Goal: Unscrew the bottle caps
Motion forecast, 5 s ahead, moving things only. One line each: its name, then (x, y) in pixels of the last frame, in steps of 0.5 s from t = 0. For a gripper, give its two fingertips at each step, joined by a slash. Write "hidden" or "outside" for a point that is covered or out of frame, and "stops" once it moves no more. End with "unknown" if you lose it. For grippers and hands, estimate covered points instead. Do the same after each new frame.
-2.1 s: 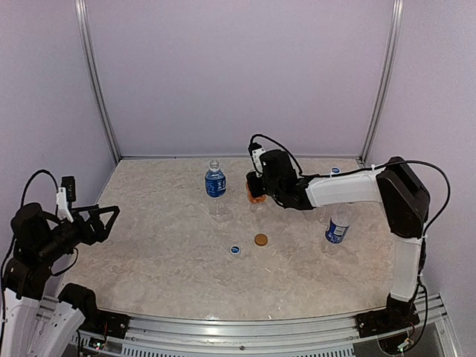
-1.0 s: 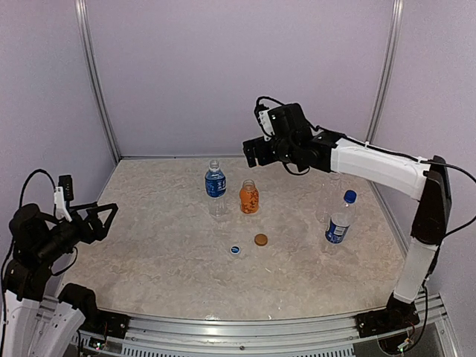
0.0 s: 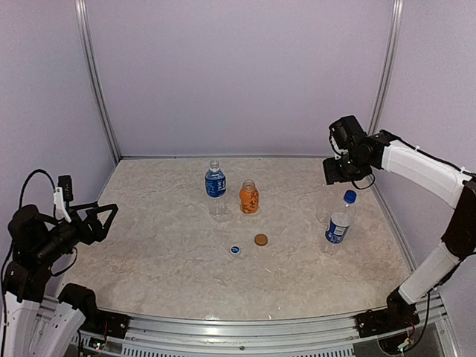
clear unlabelled bottle: (329, 198) (327, 180) (284, 133) (174, 137) (135, 170) (119, 172) (120, 161) (118, 157) (112, 175) (104, 220) (113, 222)
white and blue cap: hidden hidden hidden (201, 107) (160, 138) (144, 143) (151, 153) (155, 158) (150, 175) hidden (147, 219)
robot's left gripper: (97, 205)/(115, 206) (97, 205)/(116, 207) (98, 205)/(116, 207) (97, 183)/(115, 198) (121, 184)/(134, 218) (123, 185)/(130, 206) (109, 155)/(118, 175) (101, 144)/(109, 162) (99, 159)/(107, 178) (105, 206)/(108, 230) (108, 214)/(112, 238)
robot's right gripper: (327, 176)/(345, 174) (331, 172)/(337, 171) (309, 93)/(317, 93) (179, 120)/(187, 114) (142, 156)/(147, 150) (134, 156)/(143, 145) (153, 159)/(174, 147) (154, 162)/(162, 159) (152, 176)/(157, 173) (147, 224)/(147, 210) (156, 235)/(151, 197)

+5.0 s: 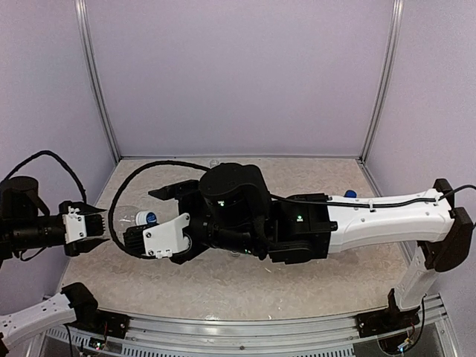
clear unlabelled bottle: (113, 222) (118, 187) (115, 172) (115, 172) (107, 205) (111, 242) (113, 243) (119, 207) (123, 181) stops
white and blue cap: (147, 219) (151, 182) (150, 166) (150, 167) (140, 198) (143, 241) (146, 240) (152, 201) (156, 173) stops
robot's left gripper: (108, 213)/(112, 236) (108, 180)/(116, 201) (102, 163)/(112, 182) (102, 163)/(111, 182) (101, 196)/(107, 219) (106, 235)/(105, 258) (108, 234)/(107, 257) (113, 202)/(118, 223) (105, 173)/(114, 192) stops
robot's right gripper: (156, 235)/(152, 193) (151, 195)/(171, 157) (153, 172)/(167, 165) (150, 164)/(152, 163) (138, 205)/(141, 196) (149, 247)/(145, 237) (151, 245)/(143, 223) (143, 230)/(151, 175) (151, 170)/(169, 157) (149, 179)/(158, 175) (152, 178)/(158, 175)

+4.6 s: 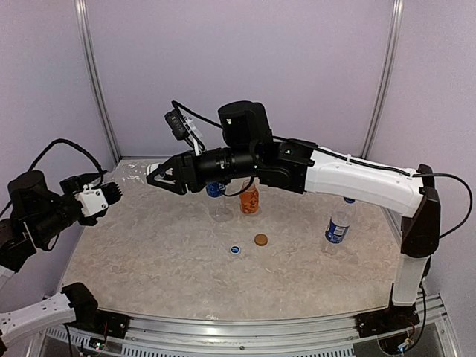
clear unlabelled bottle: (121, 178) (120, 179) (113, 238) (121, 258) (120, 256) (123, 231) (122, 187) (121, 187) (121, 215) (123, 238) (112, 206)
white and blue cap: (153, 171) (152, 172) hidden (150, 258) (149, 254) (153, 221) (154, 178) (153, 178) hidden (190, 214) hidden
robot's left gripper: (106, 173)/(114, 192) (106, 174)/(114, 194) (109, 231)/(110, 254) (115, 251)/(112, 272) (113, 253)/(111, 275) (112, 219)/(116, 240) (107, 183)/(115, 202) (107, 181)/(115, 200) (111, 214)/(116, 235) (114, 237)/(115, 259) (105, 202)/(114, 219)
robot's right gripper: (149, 179)/(159, 174) (152, 178)/(158, 175) (150, 244)/(149, 229) (160, 257)/(153, 247) (161, 263)/(145, 241) (155, 236)/(159, 182) (147, 169)/(168, 156) (152, 179)/(157, 177) (155, 219)/(158, 209) (186, 230)/(184, 218) (201, 199)/(204, 189)

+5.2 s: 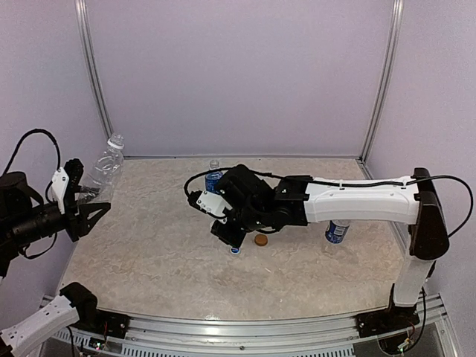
clear unlabelled bottle: (101, 174) (100, 179) (101, 187) (102, 195) (103, 197) (118, 210) (211, 190) (292, 174) (282, 183) stops
robot's left gripper: (99, 192)/(109, 205) (101, 199)/(110, 211) (105, 204)/(112, 217) (108, 212)/(113, 229) (109, 214)/(113, 231) (108, 206)/(118, 242) (107, 205)/(123, 230) (100, 206)/(122, 216) stops
robot's right gripper: (214, 233)/(218, 225) (229, 276)/(233, 270) (211, 278)/(227, 256) (119, 146)/(139, 116) (98, 175)/(102, 168) (109, 184)/(114, 175) (253, 152)/(262, 149) (288, 150)/(296, 148) (279, 163)/(290, 160) (270, 169)/(297, 160) (270, 155)/(297, 146)

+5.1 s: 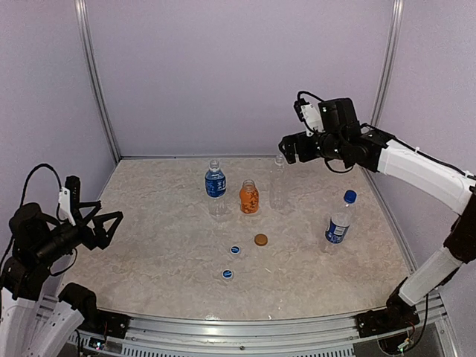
Pepsi bottle with blue cap: (338, 224) (338, 224) (338, 224) (305, 201) (215, 188) (149, 192) (135, 186) (125, 174) (125, 170) (121, 181) (104, 233)
robot's left gripper: (100, 204)/(121, 214) (100, 204)/(121, 214) (101, 205)/(121, 215) (101, 205)/(120, 216) (106, 191)/(120, 211) (131, 198)/(140, 227) (134, 201)/(139, 216) (115, 171)/(124, 189) (111, 159)/(118, 175) (106, 171)/(112, 189) (107, 233)/(107, 252)
robot's right gripper: (281, 147)/(309, 139) (330, 180)/(358, 178) (344, 196)/(350, 196) (322, 167)/(329, 168) (220, 145)/(225, 144) (162, 160)/(166, 157) (156, 155)/(162, 152) (163, 166)/(179, 160) (163, 167)/(172, 165) (159, 184)/(162, 180) (151, 248)/(146, 237)

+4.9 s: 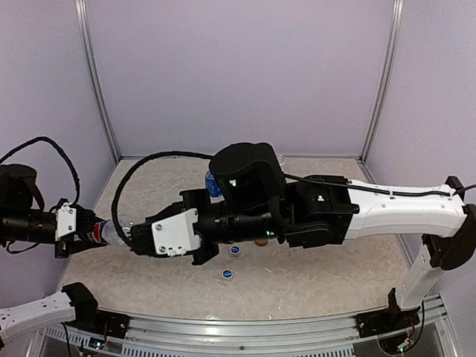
Pepsi bottle with blue cap: (103, 232) (111, 236) (119, 195) (122, 171) (121, 170) (110, 187) (109, 208) (118, 208) (122, 193) (122, 187) (112, 210)
robot's left gripper: (106, 224)/(107, 244) (110, 232)/(110, 250) (116, 183)/(122, 197) (109, 163)/(115, 175) (108, 162)/(114, 173) (106, 178)/(110, 190) (104, 222)/(105, 234) (111, 217)/(113, 229) (110, 185)/(114, 197) (110, 181)/(113, 192) (104, 199)/(106, 211)
robot's right gripper: (151, 238)/(148, 225) (155, 252)/(143, 222) (153, 184)/(180, 142) (162, 156)/(179, 152) (160, 154)/(166, 154) (155, 168)/(160, 166) (151, 217)/(153, 205) (162, 230)/(174, 186) (168, 174)/(181, 171) (164, 181)/(167, 181) (152, 201)/(155, 194)

